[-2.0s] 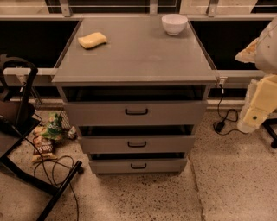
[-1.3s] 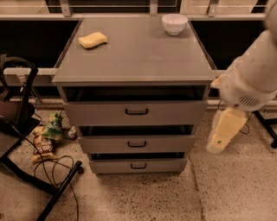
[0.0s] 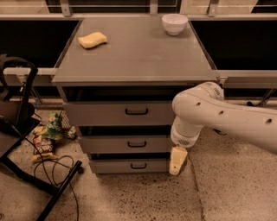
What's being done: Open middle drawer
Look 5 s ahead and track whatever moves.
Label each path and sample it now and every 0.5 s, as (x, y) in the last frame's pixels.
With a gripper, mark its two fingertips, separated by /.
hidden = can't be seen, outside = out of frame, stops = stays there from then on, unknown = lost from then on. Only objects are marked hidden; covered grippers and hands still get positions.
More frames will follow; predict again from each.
gray drawer with black handle: (137, 140) (137, 140) (137, 140) (137, 140) (137, 140) (137, 140) (137, 143) (137, 147) (137, 148) (137, 149) (137, 151)
robot gripper with yellow fingers: (174, 174)/(173, 170) (169, 174)/(168, 171) (166, 172)/(165, 169) (164, 168)/(163, 165) (164, 165)/(163, 161) (166, 164)/(165, 159) (169, 163)/(168, 158) (170, 161)/(170, 156) (171, 159)/(170, 155) (172, 160)/(171, 156) (175, 165)/(174, 160)

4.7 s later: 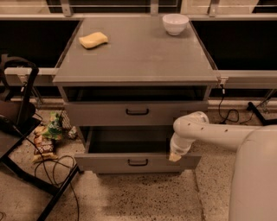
gray drawer with black handle: (137, 149) (137, 152) (138, 155) (137, 157) (137, 158) (137, 159) (137, 159) (137, 157) (137, 157) (137, 161) (137, 169)
robot gripper with yellow fingers: (172, 161)/(171, 157) (176, 167)/(175, 162) (178, 173)/(177, 167) (178, 177)/(177, 172) (179, 180)/(177, 174) (180, 182)/(178, 177) (180, 185)/(179, 178) (181, 195)/(180, 191) (180, 201)/(180, 197) (182, 198)/(181, 191) (184, 206)/(183, 199)

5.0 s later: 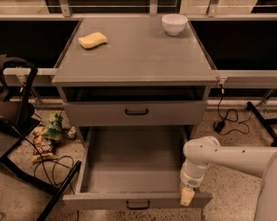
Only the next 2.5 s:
robot gripper with yellow fingers: (184, 206)/(183, 199) (184, 202)/(183, 196) (184, 208)/(183, 202) (184, 213)/(183, 208) (187, 213)/(186, 208) (190, 213)/(188, 209)

